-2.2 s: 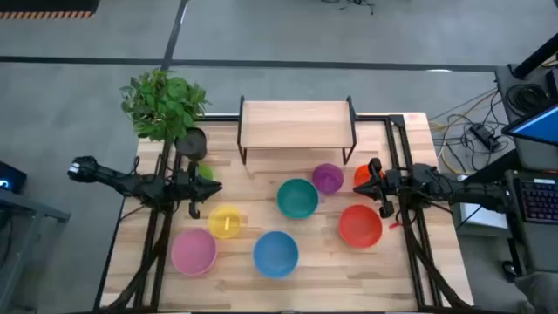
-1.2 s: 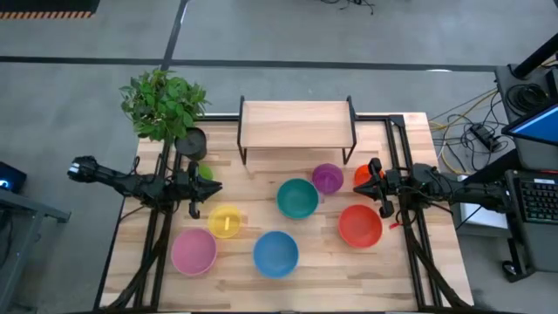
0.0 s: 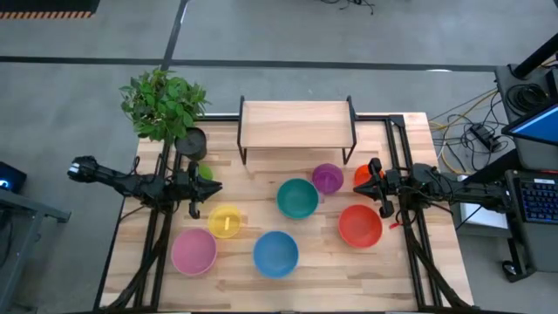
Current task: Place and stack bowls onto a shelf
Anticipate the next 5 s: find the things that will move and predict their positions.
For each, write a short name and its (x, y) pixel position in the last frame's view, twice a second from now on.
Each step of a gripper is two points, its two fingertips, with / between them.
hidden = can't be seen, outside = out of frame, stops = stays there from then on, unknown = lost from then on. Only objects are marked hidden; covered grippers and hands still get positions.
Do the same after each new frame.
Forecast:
teal bowl: (297, 198) (297, 198) (297, 198) (297, 198) (297, 198) (297, 198) (297, 198) (298, 199) (297, 198) (299, 198) (293, 173)
robot's left gripper: (222, 185)/(222, 187) (222, 185)/(222, 187) (209, 171)/(208, 173) (203, 166)/(203, 168) (198, 158)/(198, 161) (209, 159)/(210, 162) stops
robot's right gripper: (352, 192)/(352, 192) (352, 192)/(352, 191) (354, 188)/(354, 188) (351, 173)/(351, 173) (342, 177)/(342, 177) (314, 189)/(314, 189) (303, 201)/(303, 201) (303, 210)/(303, 206) (306, 224)/(305, 215) (306, 221)/(306, 219) (293, 210)/(293, 210)

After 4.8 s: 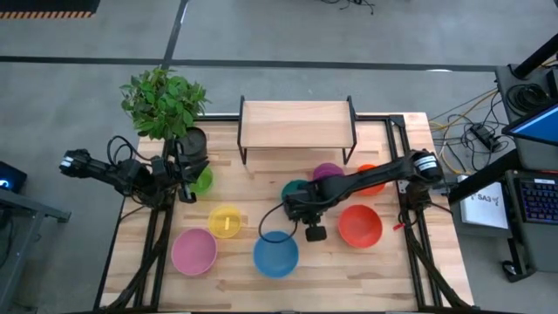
teal bowl: (301, 199) (282, 133) (278, 114) (276, 116) (274, 116) stops
robot's left gripper: (208, 158)/(209, 160) (208, 158)/(209, 160) (208, 158)/(209, 160) (208, 158)/(209, 160) (208, 158)/(209, 160) (208, 158)/(209, 160) (208, 158)/(209, 160) (237, 178)/(237, 180) (238, 215)/(239, 217) (235, 231)/(236, 232) (234, 224)/(240, 230)
robot's right gripper: (303, 219)/(303, 219) (284, 158)/(284, 158) (280, 135)/(280, 135) (279, 136)/(279, 136) (278, 137)/(278, 134) (275, 130)/(274, 124) (288, 146)/(288, 141) (307, 195)/(306, 190) (330, 201)/(328, 195) (332, 206)/(331, 201) (333, 209)/(331, 204)

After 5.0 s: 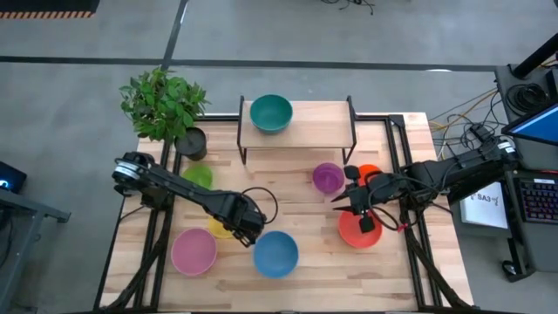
small yellow bowl: (225, 222) (225, 221) (227, 219) hidden (289, 174) (305, 144) (321, 129) (321, 124) stops
robot's left gripper: (234, 224)/(240, 230) (236, 225)/(240, 230) (240, 228)/(240, 228) (250, 236)/(250, 236) (285, 192)/(285, 192) (304, 154)/(304, 154) (319, 146)/(319, 146) (320, 140)/(320, 140) (320, 136)/(320, 136) (325, 126)/(325, 133) (304, 125)/(305, 133)
robot's right gripper: (333, 209)/(331, 204) (336, 217)/(334, 212) (336, 217)/(334, 212) (343, 220)/(341, 215) (347, 217)/(345, 212) (348, 217)/(346, 212) (348, 218)/(346, 213) (349, 219)/(347, 214) (349, 219)/(347, 214) (349, 219)/(347, 213) (338, 195)/(338, 191)

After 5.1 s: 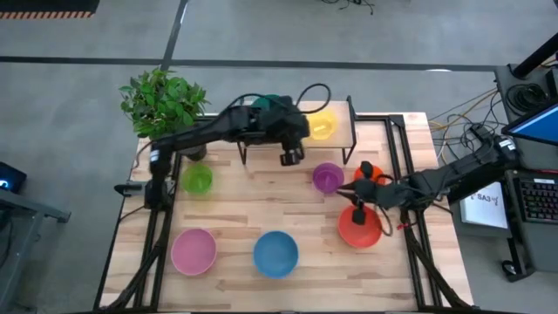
small purple bowl: (328, 178) (328, 178) (328, 178) (328, 178) (328, 178) (328, 178) (328, 178) (328, 178) (323, 179) (299, 163) (315, 124)
robot's left gripper: (301, 128)/(302, 135) (282, 164)/(283, 169) (249, 156)/(252, 160) (247, 159)/(249, 164) (247, 161)/(249, 165) (244, 158)/(246, 162) stops
robot's right gripper: (335, 191)/(336, 189) (321, 160)/(321, 160) (315, 138)/(315, 138) (312, 138)/(312, 138) (324, 182)/(325, 181) (328, 198)/(330, 188) (322, 198)/(324, 188) (321, 194)/(322, 192) (313, 194)/(313, 194) (299, 181)/(299, 181) (315, 138)/(315, 138)

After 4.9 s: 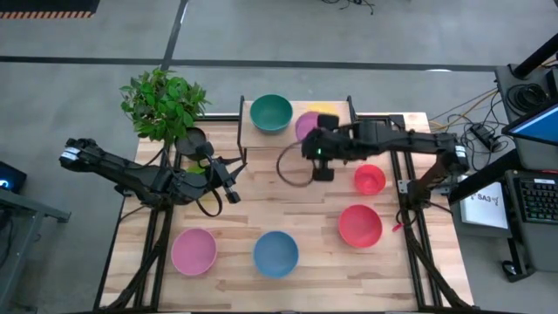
small purple bowl: (312, 128) (327, 106) (323, 106) (322, 108) (321, 111) (321, 114) stops
robot's left gripper: (244, 157)/(246, 162) (244, 157)/(246, 162) (244, 157)/(246, 162) (244, 157)/(246, 162) (244, 157)/(246, 162) (244, 157)/(246, 162) (244, 157)/(246, 162) (244, 157)/(246, 162) (242, 151)/(245, 155) (246, 169)/(248, 173) (238, 218)/(239, 221)
robot's right gripper: (311, 146)/(311, 146) (323, 121)/(323, 121) (319, 120)/(319, 120) (318, 123)/(318, 122) (318, 124)/(319, 119) (306, 119)/(306, 118) (307, 120)/(307, 120) (314, 119)/(314, 119) (324, 161)/(324, 161) (328, 193)/(328, 193) (330, 201)/(330, 201)

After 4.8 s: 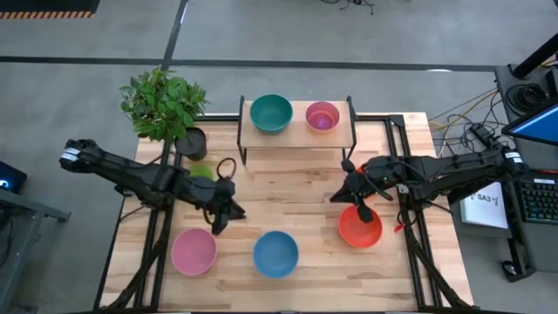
pink bowl: (194, 251) (194, 251) (194, 251) (194, 251) (195, 251) (202, 246) (214, 229) (240, 169) (266, 110) (264, 95) (265, 95)
robot's left gripper: (245, 212)/(246, 216) (226, 246)/(228, 247) (211, 256)/(214, 257) (211, 255)/(220, 260) (215, 250)/(222, 254) (219, 254)/(220, 254) (228, 251)/(228, 251) (262, 198)/(262, 198) (268, 134)/(268, 134) (265, 114)/(265, 114) (267, 117)/(267, 117)

